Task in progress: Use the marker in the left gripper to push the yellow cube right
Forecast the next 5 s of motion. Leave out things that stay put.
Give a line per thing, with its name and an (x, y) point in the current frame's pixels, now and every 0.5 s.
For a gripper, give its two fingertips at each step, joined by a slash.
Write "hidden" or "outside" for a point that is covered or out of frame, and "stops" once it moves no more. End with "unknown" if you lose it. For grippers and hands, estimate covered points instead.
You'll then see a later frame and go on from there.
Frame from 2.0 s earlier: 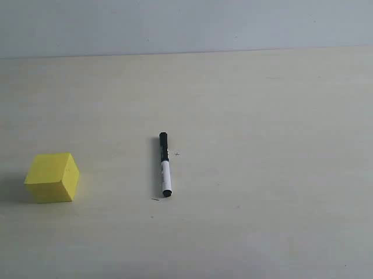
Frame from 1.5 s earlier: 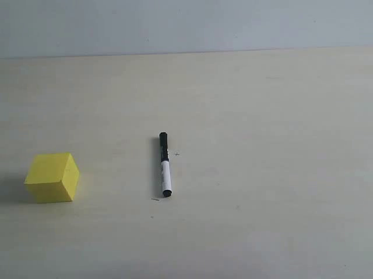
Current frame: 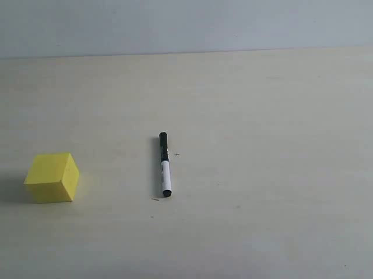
black and white marker: (166, 164) (166, 164) (166, 164) (166, 164) hidden hidden (1, 66) (4, 110) (4, 169) (5, 179) (18, 178)
yellow cube: (52, 178) (52, 178) (52, 178) (52, 178) (52, 178) (52, 178) (52, 178) (52, 178) (52, 178) (54, 178) (70, 178)
robot's left gripper: outside (107, 90)/(107, 90) (161, 145)/(183, 151) (157, 173)/(180, 180) (154, 180)/(176, 188) (61, 97)/(73, 104) outside outside outside outside outside

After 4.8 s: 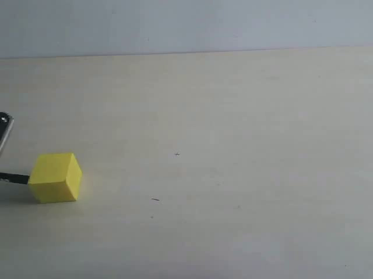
black and white marker: (6, 177) (37, 179) (69, 181) (100, 183) (106, 174) (106, 152) (137, 170) (130, 176) (110, 175) (96, 173) (101, 176)
yellow cube: (56, 178) (90, 178) (125, 178) (159, 178) (171, 178) (185, 176) (202, 174) (208, 175) (211, 176) stops
robot's left gripper: outside outside (6, 156)/(2, 168) (80, 173)/(75, 184) (59, 167)/(56, 179) (86, 148)/(84, 160) (116, 170)/(116, 181) (125, 179)/(124, 191) (83, 170)/(82, 182) (75, 176)/(76, 188) (76, 177)/(77, 189)

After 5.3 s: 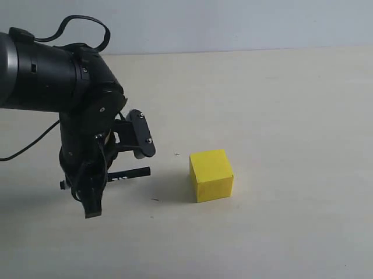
black and white marker: (105, 178) (178, 187) (175, 166) (168, 158) (209, 193) (222, 180) (235, 167) (220, 169) (237, 177) (192, 137) (180, 153)
yellow cube: (211, 176) (241, 173) (242, 173) (272, 169) (284, 169) (290, 169) (297, 169) (300, 169) (302, 169) stops
robot's left gripper: (83, 180)/(84, 192) (157, 187)/(158, 200) (155, 168)/(156, 180) (149, 160)/(151, 172) (189, 193)/(191, 206) (214, 189)/(216, 202) (204, 172)/(206, 184) (201, 170)/(203, 181) (229, 189)/(231, 202) (182, 146)/(191, 155) (176, 170)/(187, 171)

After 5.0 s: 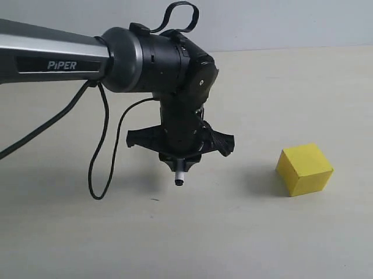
black and white marker: (180, 153) (176, 162) (174, 164) stops
robot's left gripper: (176, 170)/(187, 171) (172, 182)/(184, 182) (168, 185)/(184, 184) (169, 169)/(201, 171) (188, 93)/(202, 95) (147, 51)/(147, 51) (29, 26)/(29, 26) outside outside outside outside

